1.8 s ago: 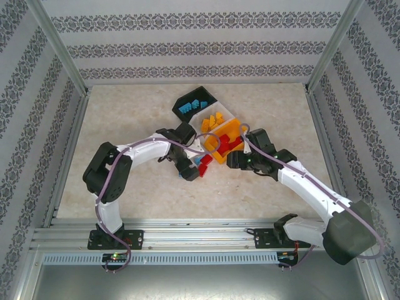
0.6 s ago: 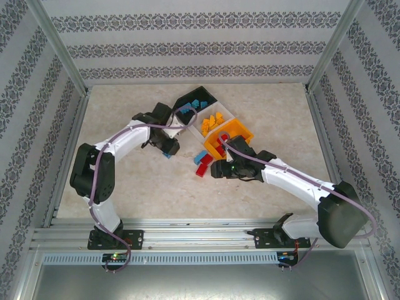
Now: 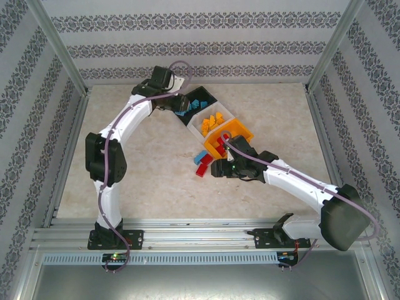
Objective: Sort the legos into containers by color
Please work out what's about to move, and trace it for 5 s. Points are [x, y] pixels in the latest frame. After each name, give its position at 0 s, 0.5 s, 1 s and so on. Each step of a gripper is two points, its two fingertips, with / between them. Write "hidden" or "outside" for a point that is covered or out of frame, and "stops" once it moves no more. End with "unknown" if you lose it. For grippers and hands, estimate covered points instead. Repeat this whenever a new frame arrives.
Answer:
small blue lego brick: [181, 111] [191, 100] [195, 107] stops
long blue lego brick: [200, 157] [200, 157] [200, 157] [200, 157] [200, 157] [200, 157] [200, 157] [200, 157] [191, 157] [189, 158] hidden
robot's left gripper: [180, 104]/[185, 105] [190, 92]/[195, 92] [192, 99]/[196, 100] [188, 97]/[203, 99] [183, 92]/[202, 97] [181, 146]/[196, 154] [187, 153]/[198, 158] [193, 151]/[203, 156] [182, 151]/[192, 155] [174, 149]/[187, 155] [180, 154]/[191, 161]
robot's right gripper: [214, 170]/[226, 171] [214, 171]/[227, 172] [215, 173]/[227, 174] [214, 172]/[227, 173] [221, 168]/[233, 169] [230, 171]/[243, 174] stops

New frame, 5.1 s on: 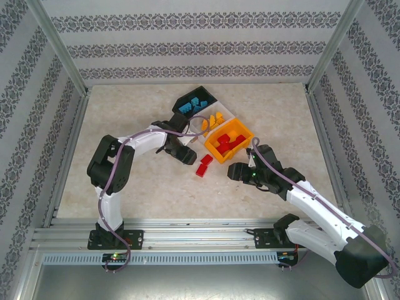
long blue lego brick: hidden [186, 152] [174, 138] [189, 99] [199, 100] stops
robot's left gripper: [181, 155]/[191, 161] [183, 160]/[187, 162] [173, 146]/[178, 146] [187, 99]/[192, 98] [193, 98]/[200, 95] [186, 107]/[197, 105] [180, 156]/[198, 163] [184, 163]/[203, 173] [191, 168]/[207, 175] [196, 169]/[206, 173] [195, 171]/[201, 174]
robot's right gripper: [229, 172]/[241, 175] [229, 171]/[241, 174] [227, 170]/[239, 173] [227, 171]/[238, 174] [227, 173]/[239, 176] [223, 173]/[235, 176] [231, 163]/[244, 166] [235, 170]/[247, 175] stops

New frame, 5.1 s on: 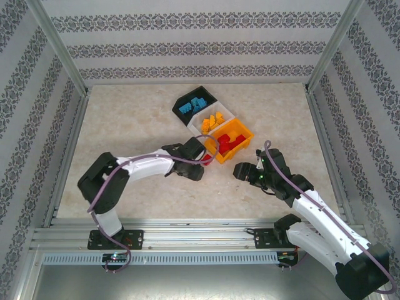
red lego brick: hidden hidden [236, 131] [235, 132] [233, 135] [231, 138] hidden hidden [231, 138] hidden hidden
robot's left gripper: [192, 172]/[199, 174] [204, 154]/[210, 154] [230, 131]/[236, 130] [230, 130]/[239, 129] [227, 131]/[236, 131] [197, 150]/[208, 152] [169, 158]/[186, 163] [150, 157]/[171, 161] stops
robot's right gripper: [235, 170]/[248, 175] [234, 173]/[247, 178] [236, 173]/[249, 179] [237, 175]/[250, 181] [237, 175]/[250, 182] [236, 177]/[249, 184] [221, 170]/[236, 176] [204, 161]/[221, 167] [203, 163]/[217, 169] [200, 160]/[213, 166] [202, 160]/[211, 165]

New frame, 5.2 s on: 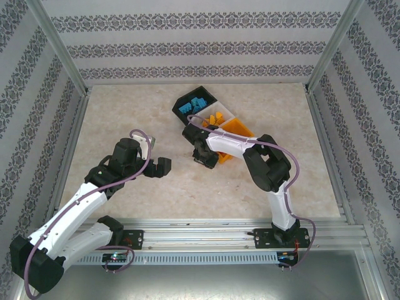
robot's left gripper: [148, 157]/[169, 162] [149, 158]/[169, 163] [148, 158]/[168, 162] [146, 158]/[167, 162] [144, 157]/[165, 161] [143, 157]/[164, 158] [143, 153]/[161, 148] [123, 143]/[145, 139] [108, 139]/[131, 134] [112, 141]/[134, 139] [117, 142]/[138, 142]
robot's right gripper: [203, 162]/[208, 165] [192, 163]/[198, 165] [210, 143]/[215, 145] [223, 135]/[232, 139] [230, 130]/[242, 136] [244, 120]/[264, 127] [259, 131]/[281, 134] [270, 128]/[293, 132] [266, 131]/[288, 135] stops

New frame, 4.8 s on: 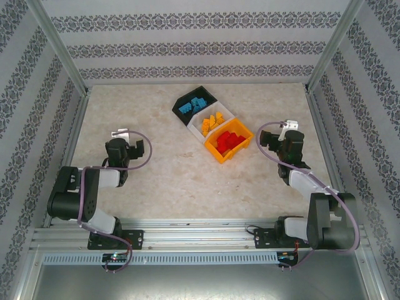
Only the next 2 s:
robot's right gripper: [267, 131]/[288, 134] [263, 131]/[285, 133] [258, 142]/[279, 142] [258, 139]/[280, 138] [260, 134]/[282, 135]

